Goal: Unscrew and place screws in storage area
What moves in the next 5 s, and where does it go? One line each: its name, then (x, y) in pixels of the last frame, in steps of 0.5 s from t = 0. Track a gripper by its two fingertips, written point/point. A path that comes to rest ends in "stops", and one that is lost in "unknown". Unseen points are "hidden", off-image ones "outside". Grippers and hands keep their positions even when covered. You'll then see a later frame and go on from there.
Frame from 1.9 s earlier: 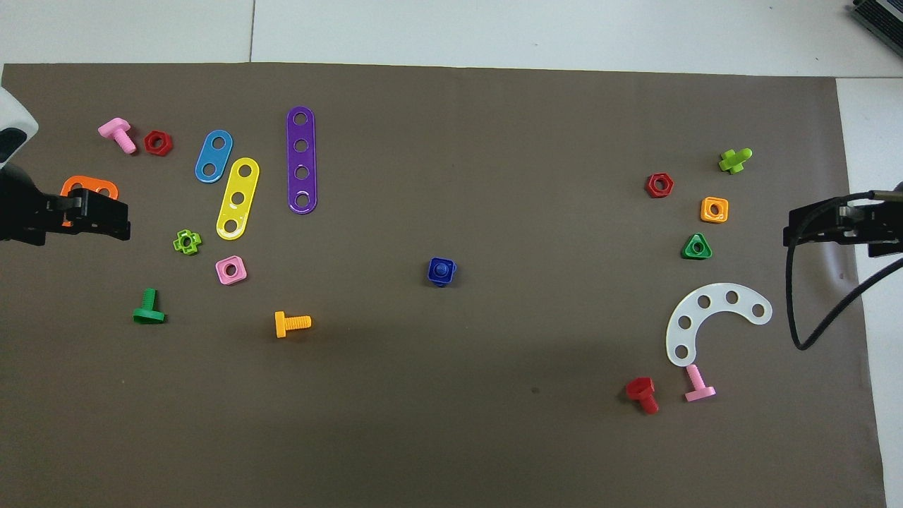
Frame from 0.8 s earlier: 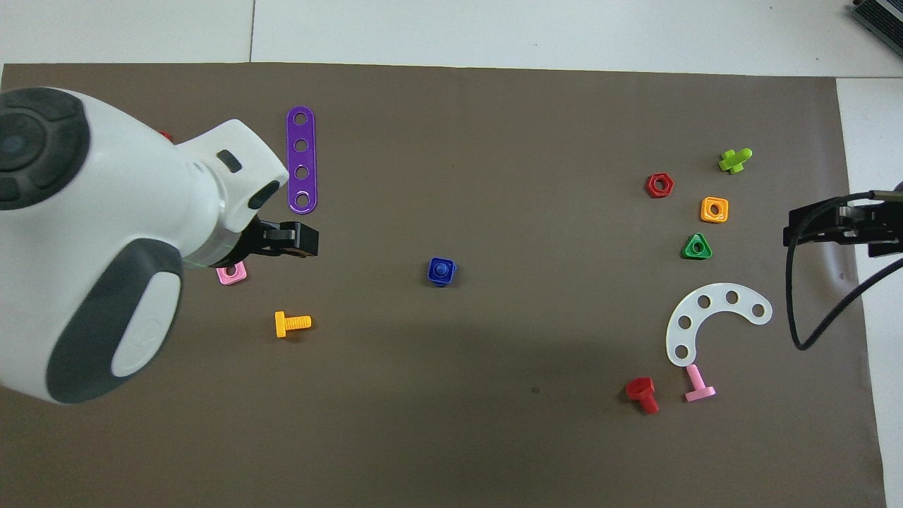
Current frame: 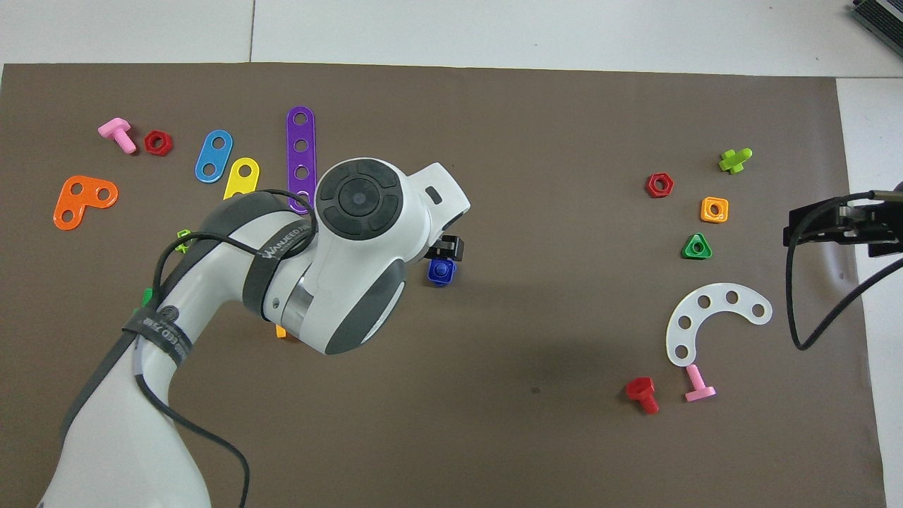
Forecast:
robot's left gripper: (442, 250)/(386, 242) (461, 256)/(410, 245) (467, 267)/(418, 256) (468, 279)/(421, 267) (467, 280)/(422, 269) (466, 282)/(425, 271) (465, 281)/(426, 271) (465, 279)/(428, 269) (463, 279)/(428, 270) stops

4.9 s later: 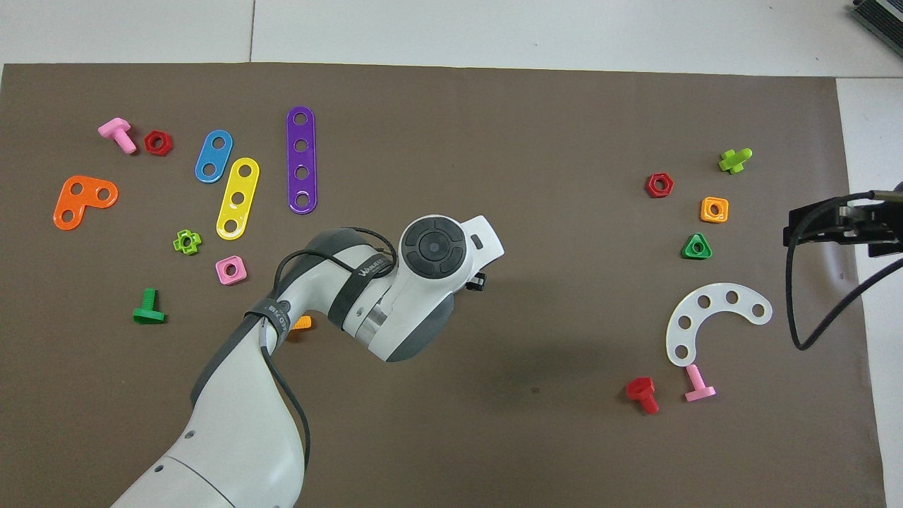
blue square nut: hidden hidden hidden hidden hidden hidden (353, 221) (292, 217) (295, 243) stops
robot's left gripper: (458, 278)/(430, 270) (454, 277)/(431, 271) (454, 277)/(430, 271) (454, 275)/(431, 268) (454, 267)/(429, 261) (437, 254)/(412, 247) (358, 222)/(332, 214) (297, 229)/(275, 219) (302, 255)/(267, 237) (241, 220)/(189, 200) (78, 226)/(9, 218)
robot's right gripper: (871, 247)/(791, 237) (871, 247)/(791, 237) (871, 247)/(791, 237) (871, 247)/(791, 237) (871, 247)/(791, 237) (871, 247)/(791, 237) (871, 247)/(791, 237) (871, 247)/(791, 237) (871, 247)/(791, 237) (871, 246)/(790, 240) (707, 225)/(636, 226)

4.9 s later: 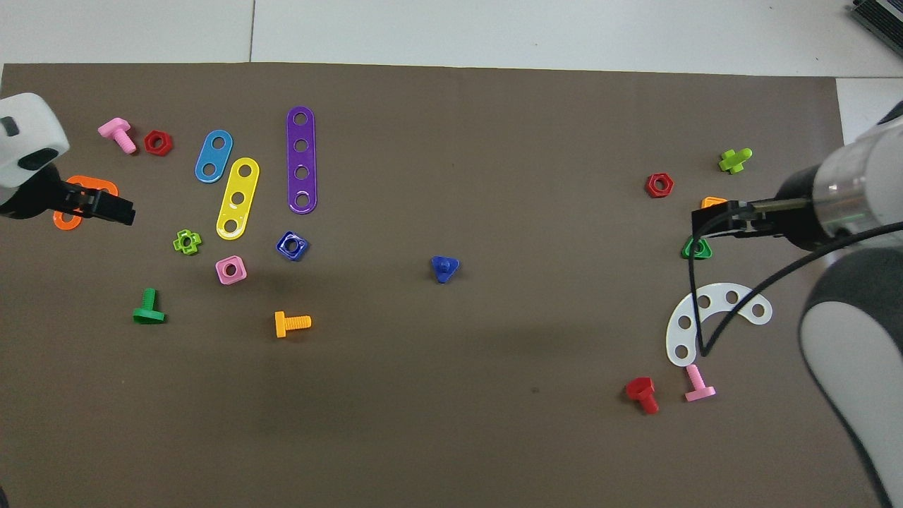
blue screw: (444, 270) (444, 270) hidden hidden hidden hidden hidden hidden hidden (580, 210) (644, 229)
robot's left gripper: (125, 215)/(61, 204) (12, 241)/outside (75, 234)/outside (95, 238)/(15, 239) (92, 244)/(12, 245) (95, 251)/(15, 252) (96, 264)/(18, 265) (89, 264)/(10, 266) stops
robot's right gripper: (774, 228)/(700, 230) (535, 235)/(475, 230) (449, 263)/(399, 262) (460, 259)/(410, 259) (460, 267)/(427, 269) (459, 263)/(434, 264) (455, 264)/(438, 264) (454, 265)/(439, 266) (453, 257)/(442, 257) (567, 202)/(555, 201) (668, 220)/(657, 219)

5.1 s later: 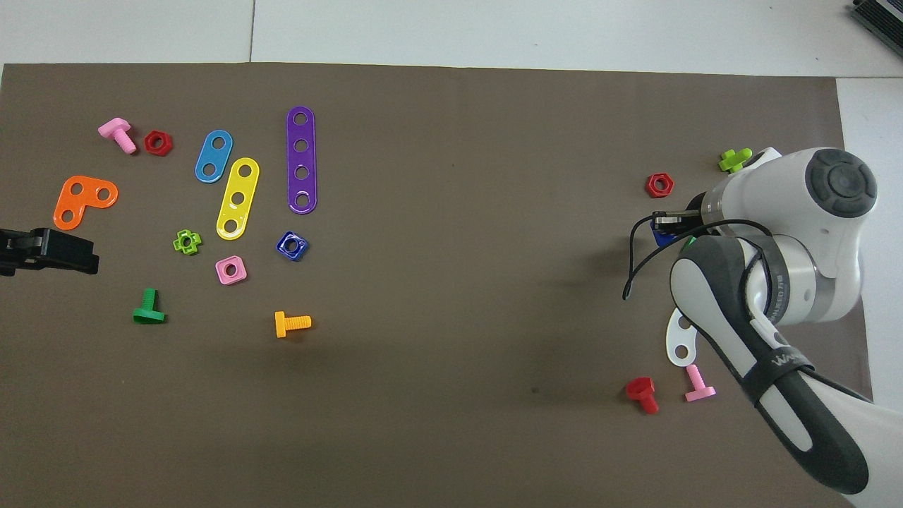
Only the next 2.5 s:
blue screw: (666, 236) (656, 253) stops
robot's right gripper: (674, 228)/(663, 228) (664, 250)/(654, 249) (677, 244)/(645, 243) (774, 210)/(710, 208) (854, 254)/(777, 237) (891, 268)/(809, 258)

